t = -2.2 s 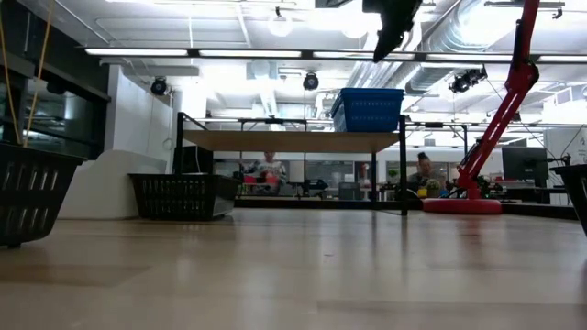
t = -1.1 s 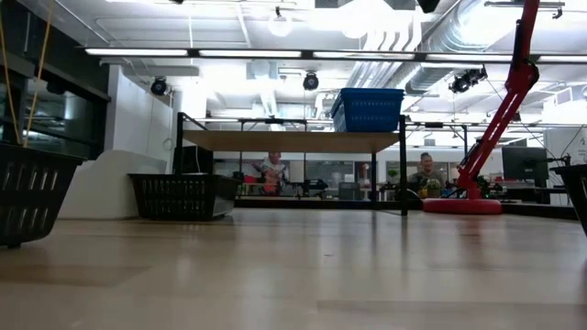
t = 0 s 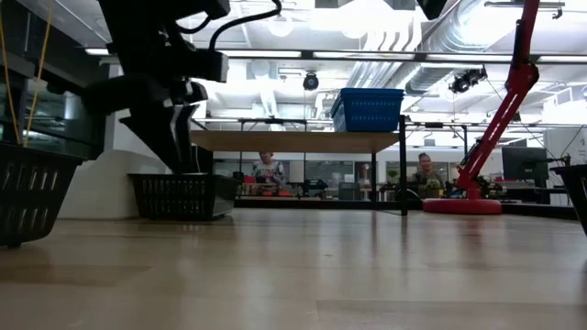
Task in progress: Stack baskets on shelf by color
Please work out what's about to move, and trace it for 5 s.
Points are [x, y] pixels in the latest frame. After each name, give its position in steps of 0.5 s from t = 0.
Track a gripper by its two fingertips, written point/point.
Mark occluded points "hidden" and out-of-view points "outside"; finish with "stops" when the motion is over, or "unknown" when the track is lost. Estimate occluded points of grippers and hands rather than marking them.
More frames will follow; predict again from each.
black slotted basket: [184, 196] [184, 196] [206, 146] [259, 36] [288, 52] [302, 92] [306, 98] [305, 102] [305, 115] stops
robot's left gripper: [187, 165]/[179, 171] [178, 189]/[168, 195] [170, 183]/[170, 183] outside [286, 46]/[286, 46] [305, 88]/[305, 88] [306, 93]/[306, 93] [305, 94]/[305, 95] [304, 94]/[305, 95] [307, 60]/[311, 59] outside

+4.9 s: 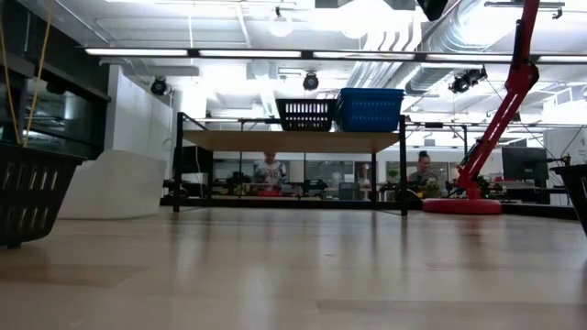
black slotted basket: [585, 204] [585, 204] [585, 204] [585, 204] [585, 204] [585, 202] [585, 201] [497, 82] [311, 10] [302, 55] [306, 74]
robot's right gripper: outside outside outside outside outside outside outside outside outside [302, 60]/[302, 60] [309, 77]/[309, 77]

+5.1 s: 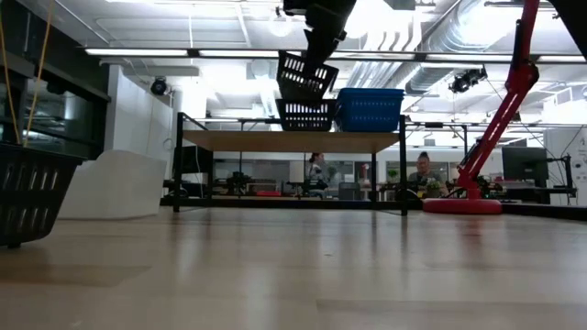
black slotted basket: [306, 78] [307, 83] [308, 87] [307, 106] [306, 112] stops
robot's right gripper: [308, 78]/[308, 78] [314, 87]/[314, 87] [310, 87]/[310, 87] [310, 87]/[311, 87] [339, 54]/[338, 63] [422, 34]/[410, 51] outside outside outside outside outside

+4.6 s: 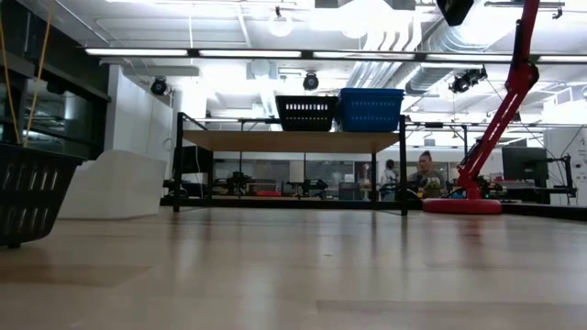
black slotted basket: [11, 193] [11, 193] [11, 193] [94, 85] [194, 22] [284, 40] [303, 70] [305, 83] [306, 95] [307, 100] [307, 105]
robot's left gripper: outside outside outside outside outside [298, 35]/[298, 35] [304, 72]/[304, 72] [314, 77]/[314, 77] [309, 90]/[309, 90] [308, 90]/[309, 91] [306, 65]/[309, 68]
robot's right gripper: outside outside outside outside outside [409, 1]/[406, 18] stops

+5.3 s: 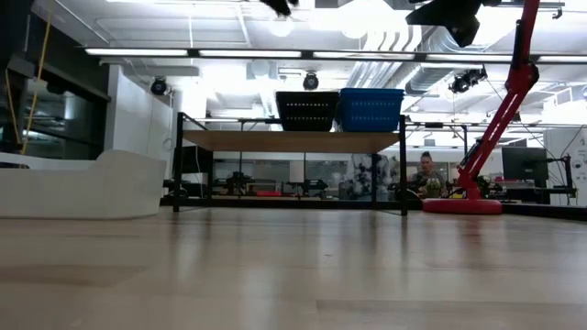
white plastic bin: [75, 187] [75, 187] [75, 187] [75, 187] [81, 182] [89, 176] [105, 152] [155, 52] [208, 32] [227, 89] [233, 105]
robot's left gripper: [289, 14]/[296, 5] [198, 9]/outside [128, 112]/[155, 106] [139, 154]/[168, 150] [139, 190]/[167, 192] [155, 196]/[160, 197] [131, 160]/[131, 160] outside [196, 23]/[196, 23] [222, 93]/[222, 93] [230, 111]/[230, 111]
robot's right gripper: [408, 4]/[406, 21] [409, 8]/[408, 25] [409, 8]/[408, 26] [409, 10]/[408, 27] [410, 12]/[409, 29] [410, 13]/[409, 30] [411, 13]/[409, 30] [412, 17]/[411, 33] stops

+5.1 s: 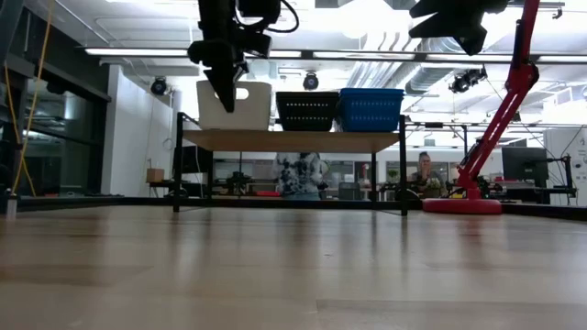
robot's left gripper: [231, 111]/[231, 111] [232, 110]/[230, 110] [237, 80]/[234, 78] outside outside outside outside stops
robot's right gripper: [410, 19]/[410, 35] [410, 19]/[410, 35] [409, 19]/[410, 35] [407, 21]/[409, 36] [399, 2]/[400, 18] outside outside outside outside outside outside

